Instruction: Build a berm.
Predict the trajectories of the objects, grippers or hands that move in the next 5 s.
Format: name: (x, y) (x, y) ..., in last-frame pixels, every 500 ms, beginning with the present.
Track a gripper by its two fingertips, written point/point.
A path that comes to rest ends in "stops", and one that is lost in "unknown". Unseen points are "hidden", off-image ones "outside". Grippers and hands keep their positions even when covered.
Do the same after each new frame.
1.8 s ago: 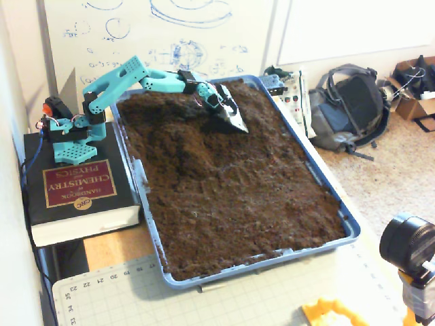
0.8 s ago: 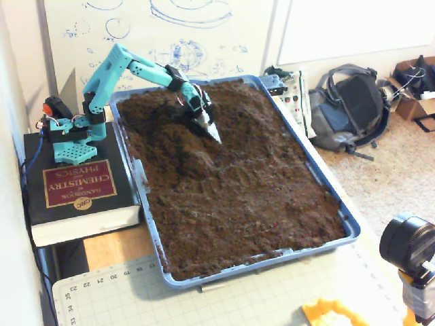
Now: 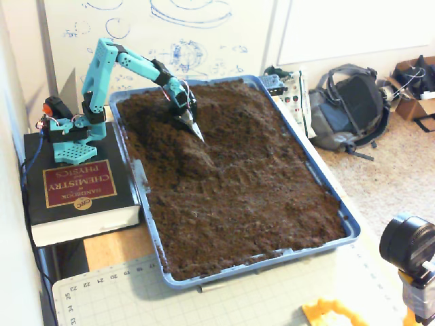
gripper with metal scoop blade: (204, 142)/(197, 130) (194, 128)/(188, 117) (213, 113)/(207, 103) (217, 120)/(209, 110) (220, 123)/(211, 113) (222, 122)/(212, 112) (219, 123)/(209, 113) (208, 123)/(199, 113) (199, 122)/(191, 111) (191, 120)/(182, 110) (188, 123)/(181, 111)

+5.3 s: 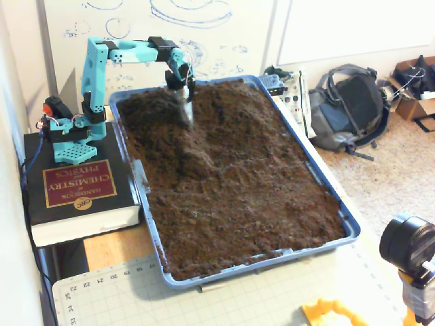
gripper with metal scoop blade: (192, 127)/(186, 115) (164, 108)/(156, 97) (153, 115)/(141, 103) (137, 132)/(129, 117) (141, 128)/(130, 114) (141, 128)/(130, 115) (143, 128)/(132, 114) (144, 128)/(134, 114) (147, 127)/(138, 114) (152, 126)/(144, 113) (151, 127)/(143, 114)

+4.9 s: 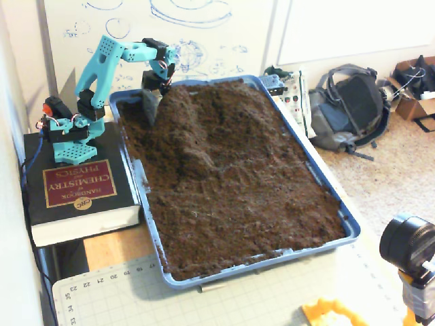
gripper with metal scoop blade: (152, 126)/(144, 113) (147, 132)/(140, 118) (143, 137)/(135, 123) (139, 136)/(130, 121) (136, 128)/(125, 112) (141, 128)/(129, 113) (145, 143)/(136, 128) (147, 154)/(139, 138) (149, 160)/(140, 143) (154, 160)/(145, 143) (156, 160)/(147, 143)

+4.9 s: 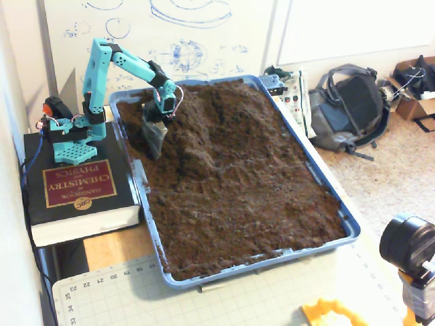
gripper with metal scoop blade: (156, 160)/(147, 143) (158, 160)/(149, 143) (175, 156)/(167, 139) (174, 148)/(166, 132) (163, 137)/(155, 123) (167, 144)/(159, 129) (171, 165)/(162, 148) (164, 183)/(153, 163) (159, 179)/(146, 159) (161, 180)/(148, 160) (165, 181)/(152, 161)

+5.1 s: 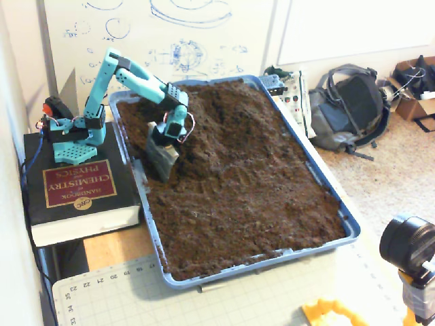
gripper with metal scoop blade: (166, 181)/(153, 162) (177, 181)/(165, 161) (184, 179)/(171, 160) (189, 178)/(177, 159) (189, 180)/(177, 160) (184, 167)/(173, 148) (178, 153)/(169, 136) (168, 137)/(161, 122) (159, 138)/(152, 124) (158, 139)/(150, 127) (143, 158)/(135, 144)

